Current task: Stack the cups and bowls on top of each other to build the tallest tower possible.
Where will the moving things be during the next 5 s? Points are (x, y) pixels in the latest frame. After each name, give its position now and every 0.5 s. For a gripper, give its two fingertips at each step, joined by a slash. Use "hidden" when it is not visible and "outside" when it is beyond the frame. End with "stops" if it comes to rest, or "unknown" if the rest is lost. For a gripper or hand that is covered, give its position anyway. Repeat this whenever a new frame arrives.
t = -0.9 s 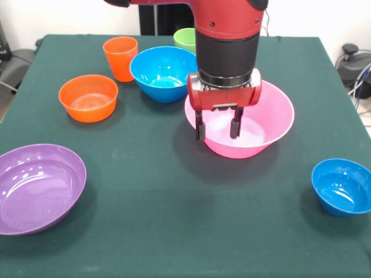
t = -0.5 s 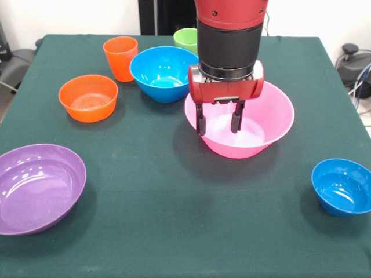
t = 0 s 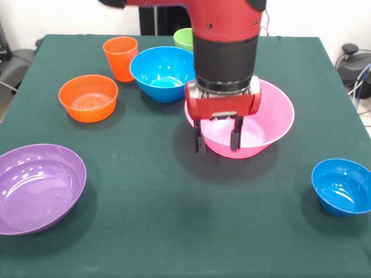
large pink bowl: (239, 116) (239, 116) (243, 109) (246, 101) stops
gripper: (233, 152)/(208, 154) (226, 171)/(203, 177) (242, 161)/(224, 172) (273, 135)/(262, 151) (299, 141)/(286, 159) (298, 132)/(283, 149) (305, 100)/(289, 118) (293, 117)/(275, 133) (256, 126)/(236, 141) (247, 38)/(224, 50) outside/(228, 7)

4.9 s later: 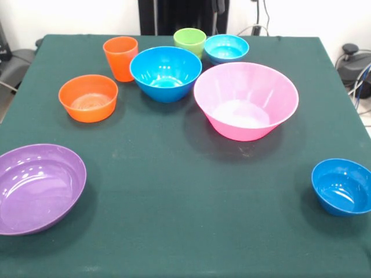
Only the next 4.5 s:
gripper: outside/(228, 9) (226, 69)/(198, 76) (220, 109)/(196, 117) (233, 124)/(212, 133) (233, 133)/(211, 142) (235, 134)/(212, 143) (233, 139)/(211, 147) (257, 167)/(234, 173) (243, 193)/(220, 197) (226, 192)/(202, 195)

